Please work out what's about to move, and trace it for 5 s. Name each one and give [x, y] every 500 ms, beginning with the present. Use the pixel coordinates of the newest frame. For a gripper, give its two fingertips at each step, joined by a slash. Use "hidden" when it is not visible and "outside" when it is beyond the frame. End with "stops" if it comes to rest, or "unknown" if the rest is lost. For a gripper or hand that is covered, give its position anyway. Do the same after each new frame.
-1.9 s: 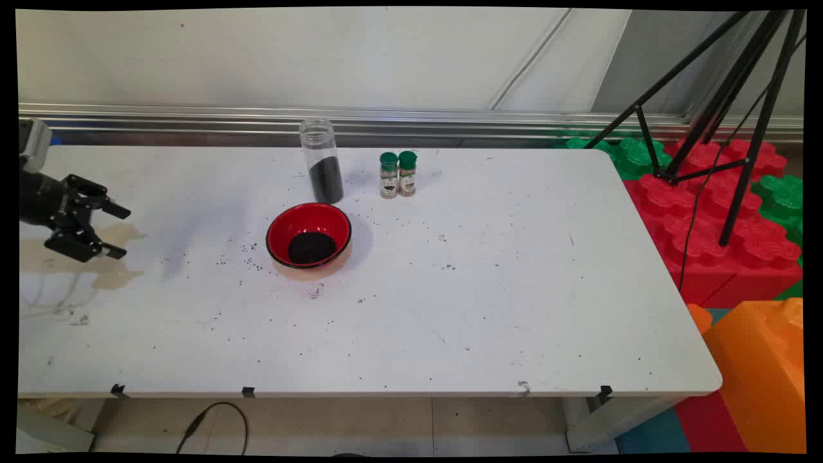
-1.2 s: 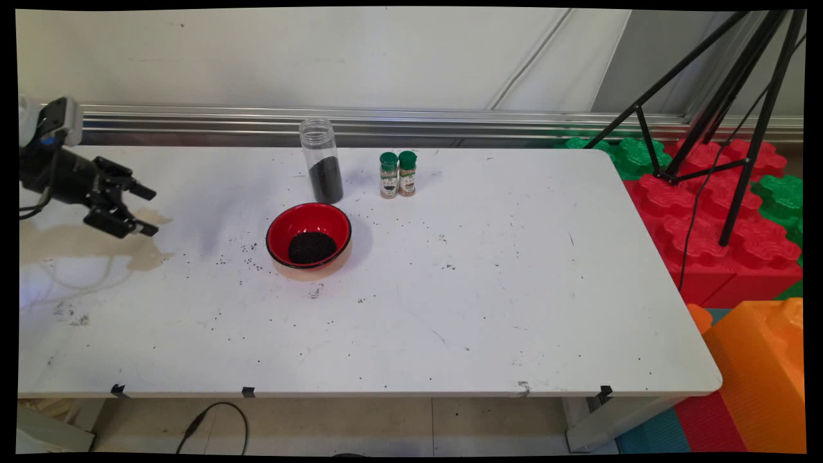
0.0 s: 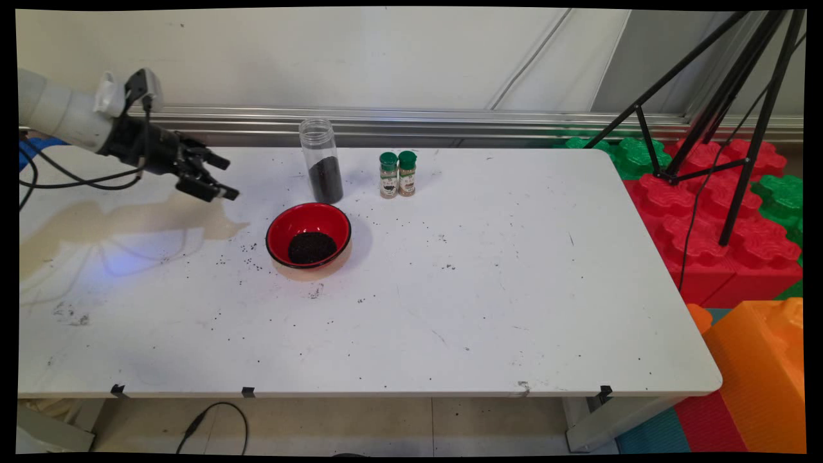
black robot gripper: [229, 165]/[238, 195] [258, 160]/[268, 190] [284, 154]/[293, 184] [303, 150]/[313, 180] [316, 149]/[325, 178] [327, 148]/[335, 178] [330, 149]/[338, 179] [333, 153]/[341, 173] [333, 152]/[341, 171] [333, 145]/[341, 166] [332, 141]/[339, 165]

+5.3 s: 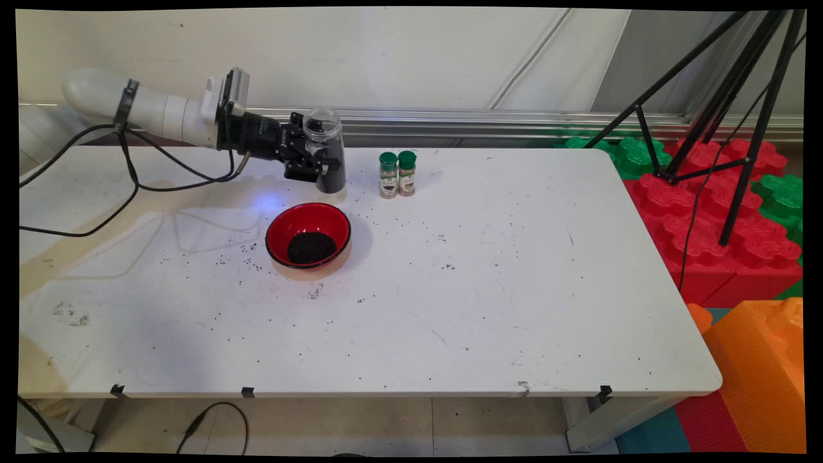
clear jar of black seeds: [325, 150] [321, 156] [319, 160] [318, 163] [318, 166] [317, 168] [317, 172] [318, 177] [319, 179] [320, 179] [319, 172]
black robot gripper: [331, 139]/[338, 165] [328, 141]/[333, 172] [328, 144]/[330, 177] [328, 146]/[328, 181] [329, 149]/[328, 182] [330, 152]/[327, 183] [332, 156]/[326, 185] [333, 161]/[326, 187] [336, 166]/[326, 188] [338, 170]/[327, 186] [338, 167]/[327, 177]

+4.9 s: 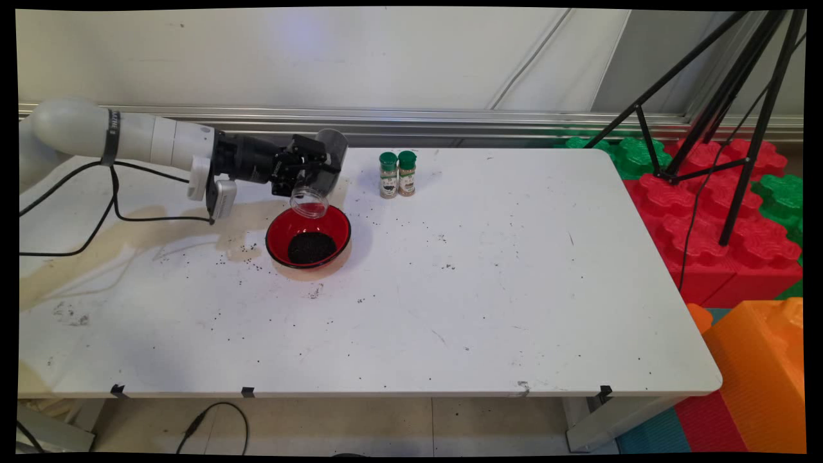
clear jar of black seeds: [319, 174] [318, 161] [316, 152] [315, 143] [314, 139] [314, 134] stops
black robot gripper: [338, 168]/[327, 179] [337, 159]/[327, 165] [336, 149]/[327, 153] [334, 142]/[325, 145] [334, 137]/[325, 139] [333, 133]/[324, 134] stops

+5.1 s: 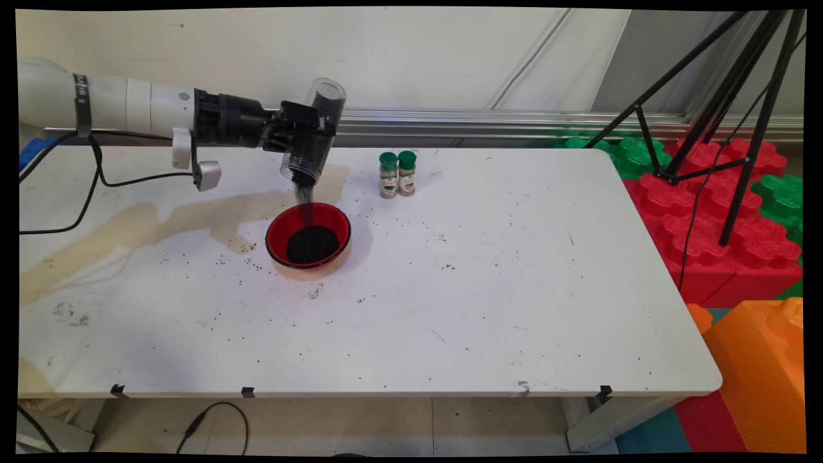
black robot gripper: [333, 131]/[324, 132] [333, 132]/[324, 135] [333, 133]/[324, 137] [333, 134]/[324, 140] [332, 133]/[323, 144] [331, 133]/[322, 148] [329, 131]/[321, 151] [327, 126]/[321, 152] [324, 121]/[320, 154] [322, 114]/[323, 150] [322, 110]/[328, 138]

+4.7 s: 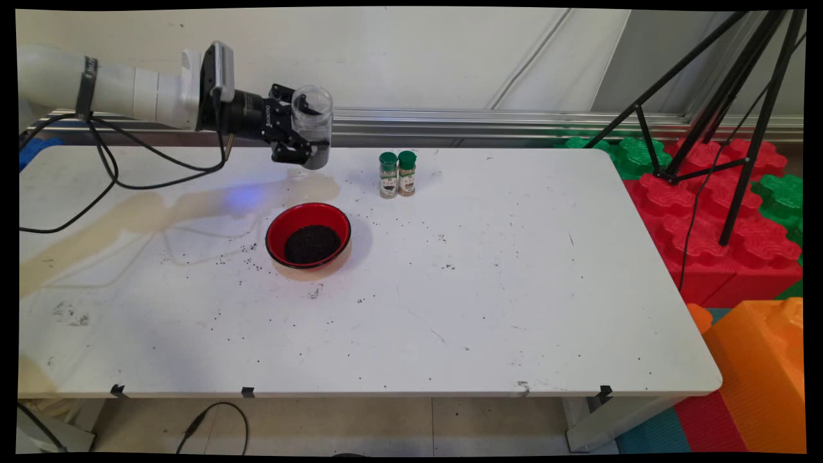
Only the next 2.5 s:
clear jar of black seeds: [311, 127] [314, 120] [318, 120] [324, 125] [329, 131] [332, 136]
black robot gripper: [320, 111]/[325, 145] [324, 110]/[331, 132] [327, 113]/[336, 129] [332, 120]/[342, 132] [336, 126]/[347, 138] [339, 131]/[351, 144]

